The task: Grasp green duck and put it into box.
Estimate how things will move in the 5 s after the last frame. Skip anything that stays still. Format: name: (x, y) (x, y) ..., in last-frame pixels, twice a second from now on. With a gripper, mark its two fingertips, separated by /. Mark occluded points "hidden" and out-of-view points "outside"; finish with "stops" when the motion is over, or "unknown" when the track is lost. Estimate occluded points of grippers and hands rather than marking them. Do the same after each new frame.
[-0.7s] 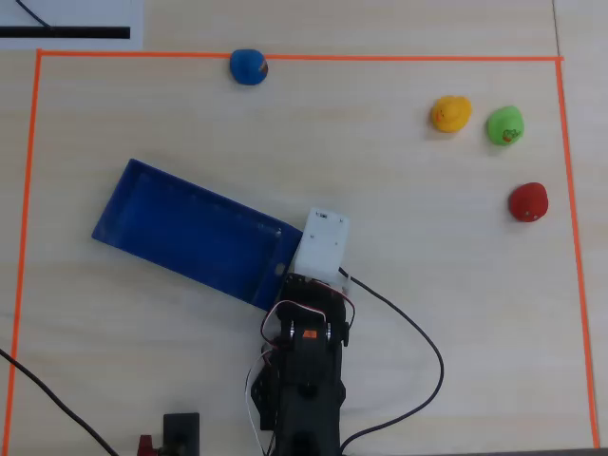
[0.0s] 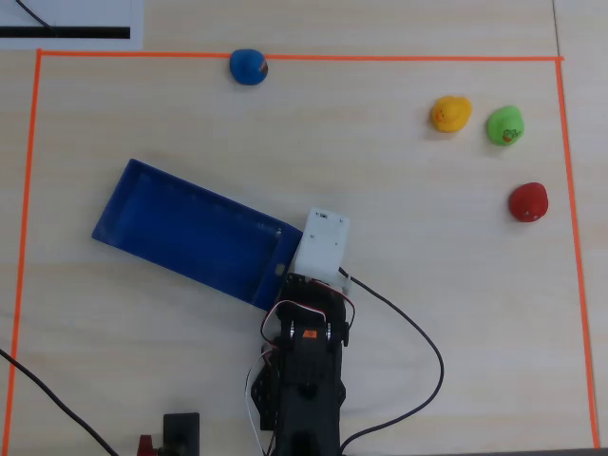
gripper: (309, 284)/(308, 284) (309, 284)/(308, 284) (309, 284)/(307, 284) (308, 284)/(302, 282) (320, 273)/(318, 272) (441, 193)/(411, 167) (591, 146)/(557, 104) (570, 150)/(539, 112) (569, 110)/(534, 73) (563, 105)/(528, 71) (573, 110)/(539, 77)

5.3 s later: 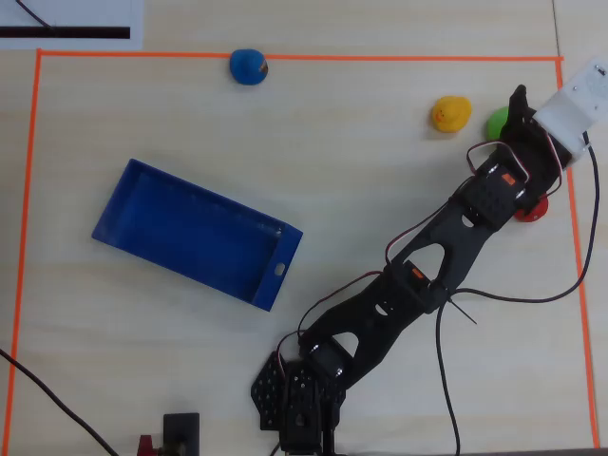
green rubber duck: (505, 125) (505, 125) (505, 125) (505, 125) (506, 124) (506, 123) (449, 103) (331, 108) hidden (210, 258) (210, 259)
gripper: (563, 121)/(530, 89) (543, 126)/(512, 96) (536, 128)/(506, 99) (529, 132)/(499, 104) (525, 135)/(501, 114) (521, 135)/(517, 130) (477, 89)/(473, 83) (259, 170)/(252, 166) (219, 244)/(208, 241) (273, 180)/(248, 167) (305, 190)/(305, 190)

